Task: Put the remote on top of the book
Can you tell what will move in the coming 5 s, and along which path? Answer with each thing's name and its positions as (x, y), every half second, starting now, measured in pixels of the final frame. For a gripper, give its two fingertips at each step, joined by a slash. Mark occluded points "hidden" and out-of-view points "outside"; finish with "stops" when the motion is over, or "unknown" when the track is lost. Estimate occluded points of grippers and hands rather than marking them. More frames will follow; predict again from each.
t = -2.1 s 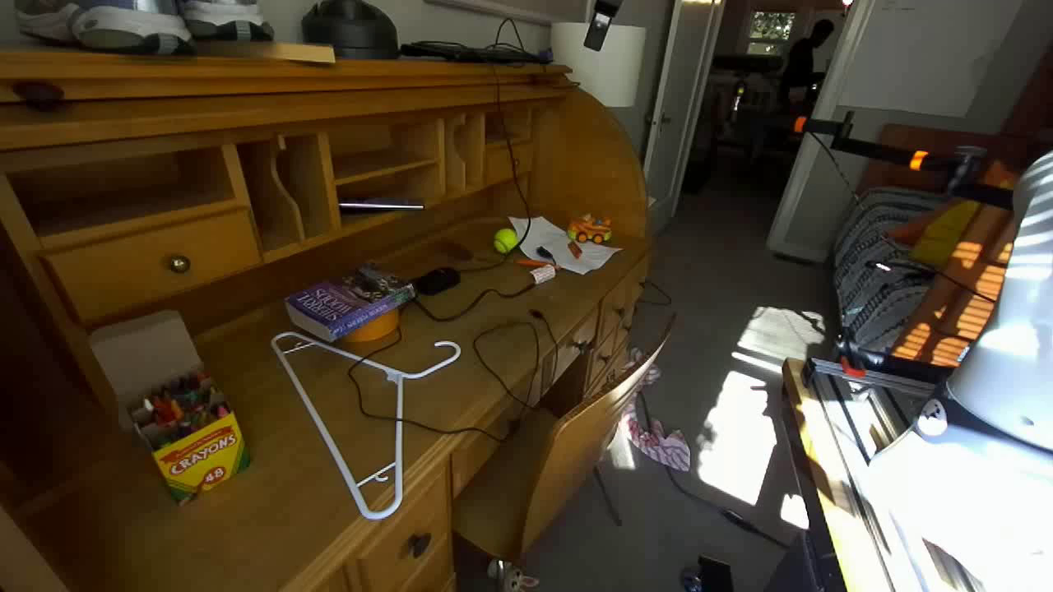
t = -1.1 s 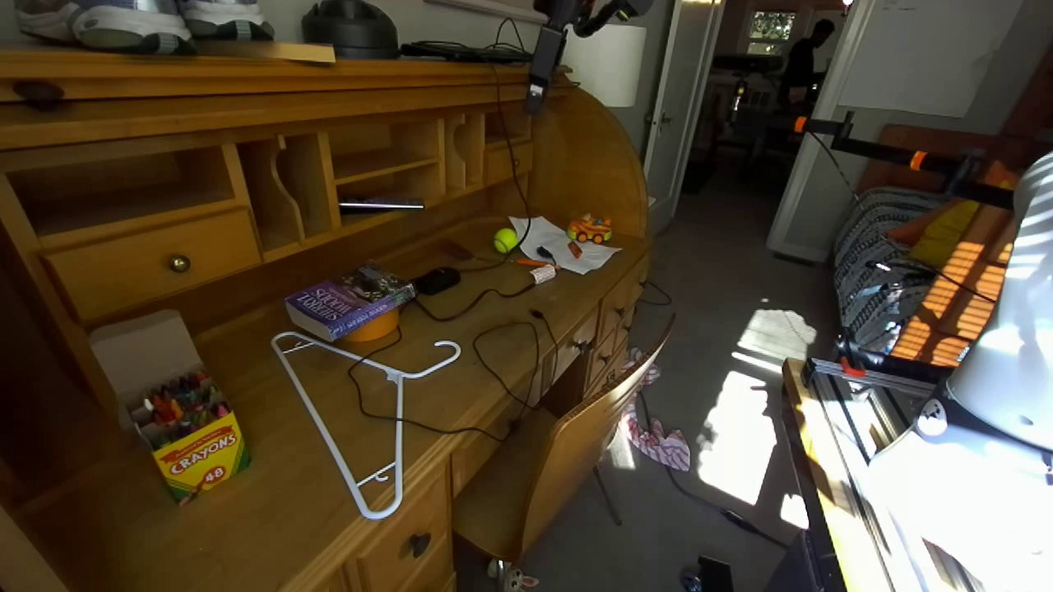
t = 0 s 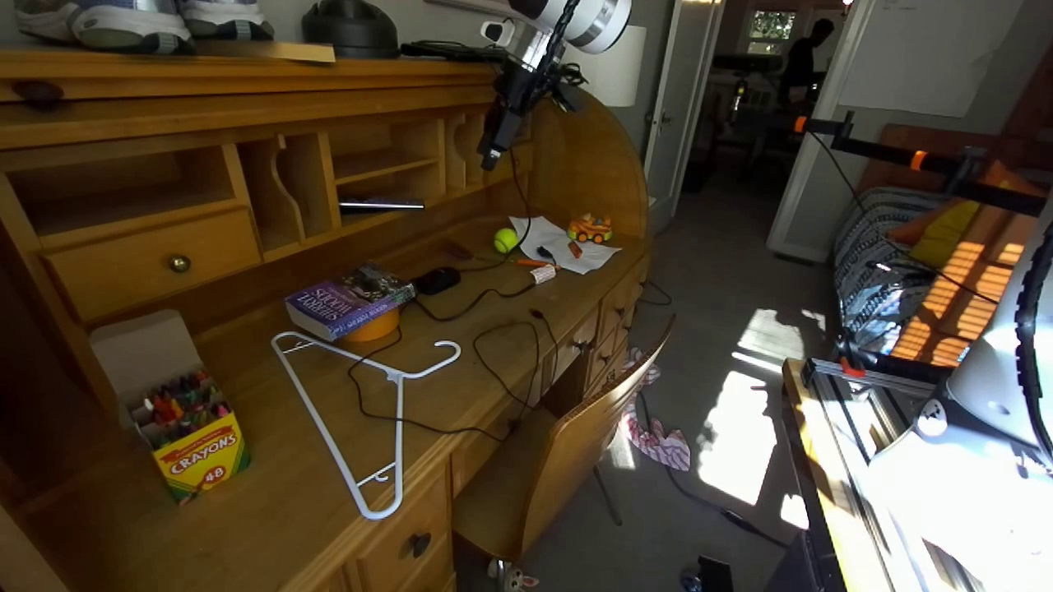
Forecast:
gripper: (482, 155)/(487, 170) (472, 161)/(474, 175) (465, 172)/(467, 186) (444, 189)/(438, 205) (435, 183)/(425, 197) (429, 188)/(421, 203) (421, 194)/(414, 211) (418, 198)/(413, 214) (413, 197)/(410, 212) (407, 198)/(406, 211) (409, 189)/(408, 202)

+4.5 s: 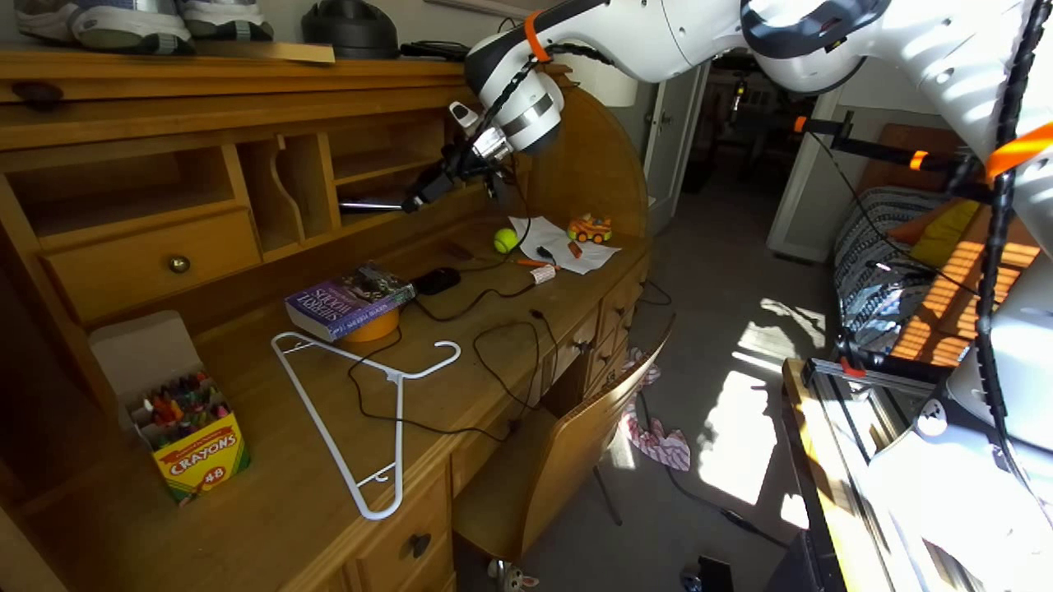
black remote control: (375, 206) (375, 206) (375, 206) (375, 206) (375, 206) (375, 206) (379, 205) (394, 213) (416, 228) (426, 243) (393, 259)
gripper: (407, 199)/(406, 212) (409, 189)/(408, 202) (411, 194)/(412, 209) (409, 196)/(409, 212) (404, 199)/(403, 215) (400, 204)/(399, 214) (404, 201)/(405, 212) (433, 197)/(440, 207) (463, 204)/(477, 212) (455, 228)/(473, 236) (422, 244)/(442, 253)

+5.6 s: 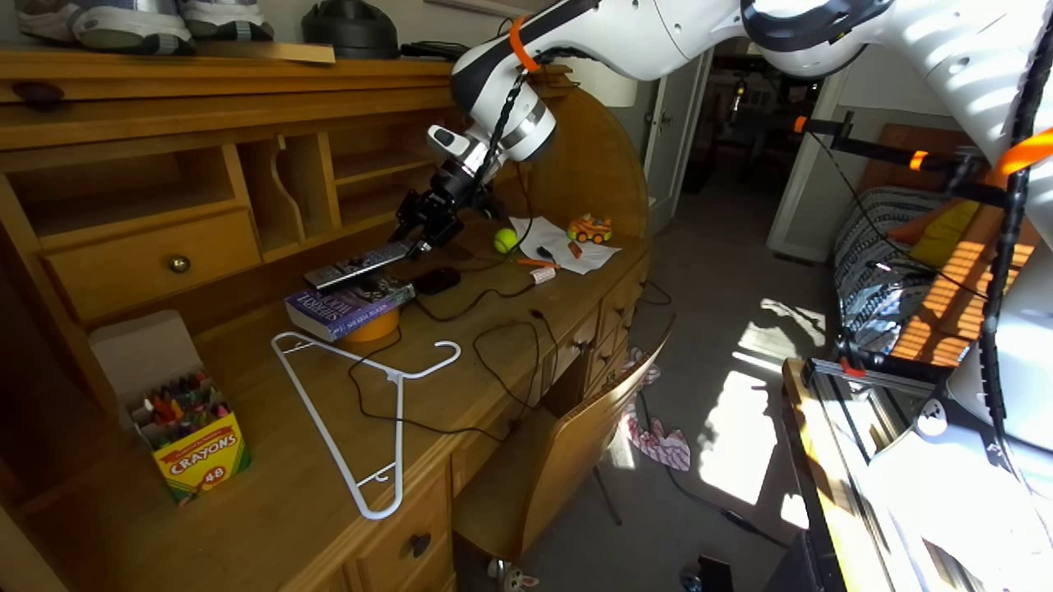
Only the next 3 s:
black remote control: (359, 265) (358, 273) (356, 282) stops
gripper: (396, 248)/(412, 260) (398, 260)/(412, 274) (387, 266)/(401, 281) (397, 238)/(416, 264) (448, 213)/(459, 236) (505, 183)/(505, 198) (563, 150)/(555, 154)

